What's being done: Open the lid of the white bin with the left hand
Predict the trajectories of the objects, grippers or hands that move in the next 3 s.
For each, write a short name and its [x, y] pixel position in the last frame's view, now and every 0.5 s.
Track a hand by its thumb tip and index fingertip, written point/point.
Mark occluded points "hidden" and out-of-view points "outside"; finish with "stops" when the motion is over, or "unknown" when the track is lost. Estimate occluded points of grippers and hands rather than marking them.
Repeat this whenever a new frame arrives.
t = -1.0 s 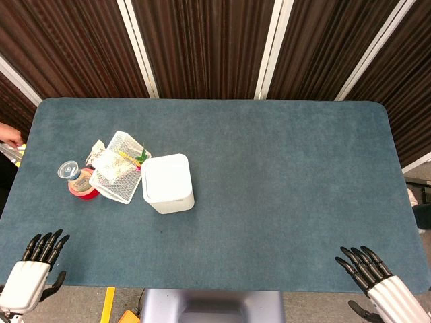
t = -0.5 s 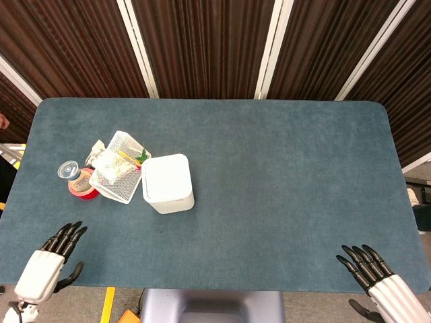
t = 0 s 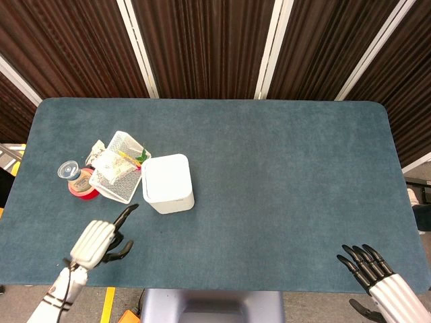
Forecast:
left hand: [131, 242]/[138, 205] [162, 228]/[170, 192] [173, 225]/[181, 190] [171, 226]/[179, 190] [164, 229]/[173, 192] [121, 245]/[130, 209] [71, 267]/[77, 232]
right hand: [350, 301]/[337, 256] [353, 300]/[342, 255] [356, 300]/[345, 254] [357, 300]/[347, 254] [356, 301]/[346, 255] [354, 301]/[343, 256] [352, 301]/[340, 256]

